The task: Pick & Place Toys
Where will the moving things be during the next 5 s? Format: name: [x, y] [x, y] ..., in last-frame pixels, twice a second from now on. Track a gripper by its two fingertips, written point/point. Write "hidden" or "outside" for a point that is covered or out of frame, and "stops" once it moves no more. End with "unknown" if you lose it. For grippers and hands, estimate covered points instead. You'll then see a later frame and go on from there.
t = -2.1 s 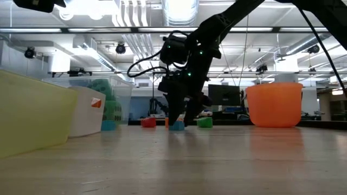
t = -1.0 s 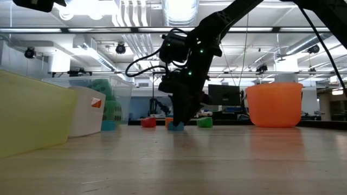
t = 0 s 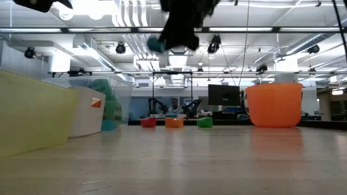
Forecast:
blue toy block: [156, 44] hidden hidden hidden hidden hidden [146, 1] [112, 22] [64, 53] hidden hidden
robot's left gripper: [73, 9]/outside outside outside outside outside outside outside [126, 13]/[130, 6] [48, 59]/[54, 57] [33, 82]/[40, 82] [26, 100]/[33, 100]
robot's right gripper: [161, 50]/[163, 58] outside/[156, 4] outside outside outside outside outside/[154, 1] outside/[157, 9] outside/[161, 14] outside/[164, 19] [156, 1]/[165, 23]

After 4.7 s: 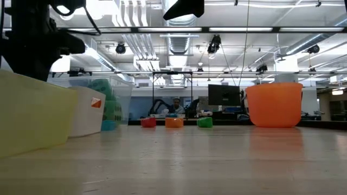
robot's left gripper: [30, 89]/[37, 89] [24, 102]/[32, 103] [22, 108]/[33, 108] [5, 108]/[33, 108] [6, 96]/[34, 95] [15, 67]/[38, 63] [47, 46]/[64, 34] stops
robot's right gripper: [156, 1]/[165, 23] [156, 1]/[165, 23] [156, 1]/[165, 23] [156, 1]/[165, 23] [157, 2]/[167, 25] [169, 34]/[182, 48] [186, 75]/[201, 82] [191, 103]/[202, 107] [196, 95]/[203, 97] [196, 95]/[203, 97] [199, 102]/[212, 105]

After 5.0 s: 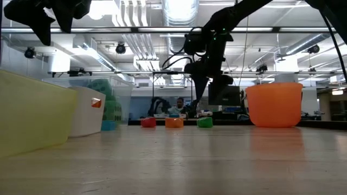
green toy block: [205, 122] [205, 122] [205, 122] [206, 121] [208, 121] [207, 115] [198, 77] hidden hidden hidden hidden
robot's left gripper: [48, 45]/[66, 34] [50, 43]/[68, 31] [49, 42]/[68, 29] [49, 40]/[69, 26] [50, 40]/[69, 26] [49, 40]/[69, 26] [79, 44]/[93, 31] [138, 1]/outside outside outside outside
robot's right gripper: [199, 102]/[212, 105] [192, 108]/[209, 112] [193, 116]/[212, 119] [195, 125]/[208, 127] [202, 126]/[204, 126] [202, 124]/[202, 124] [194, 84]/[195, 84] outside outside outside outside

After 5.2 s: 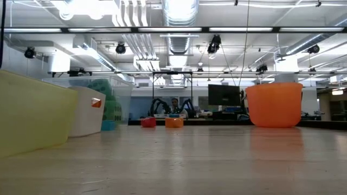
green toy block: hidden hidden hidden hidden hidden hidden [116, 0] [89, 27] [51, 68] [43, 83] hidden
robot's left gripper: outside outside outside outside outside outside outside [80, 32]/[82, 27] [47, 71]/[52, 68] [41, 93]/[46, 91] [36, 99]/[42, 97]

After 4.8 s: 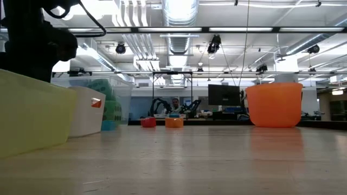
robot's left gripper: [37, 99]/[42, 97] [36, 99]/[42, 97] [30, 95]/[45, 89] [69, 63]/[81, 56] [104, 80]/[115, 76] [109, 83]/[118, 80] [108, 86]/[117, 83] [111, 87]/[121, 83] [102, 106]/[121, 98] [98, 114]/[117, 108] [100, 128]/[119, 124]

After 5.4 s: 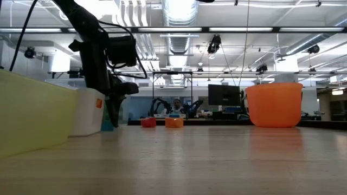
blue toy block: [108, 126] [108, 126] [108, 126] [111, 125] [117, 122] [124, 103] [114, 69] [69, 48] [54, 68] [45, 80] hidden
robot's left gripper: [98, 129]/[114, 127] [100, 129]/[114, 126] [101, 128]/[112, 127] [102, 128]/[111, 127] [110, 126]/[118, 124] [120, 109]/[127, 106] [118, 72]/[122, 64] [56, 52]/[55, 38] [37, 70]/[42, 66] [36, 83]/[46, 81] [53, 92]/[62, 90]

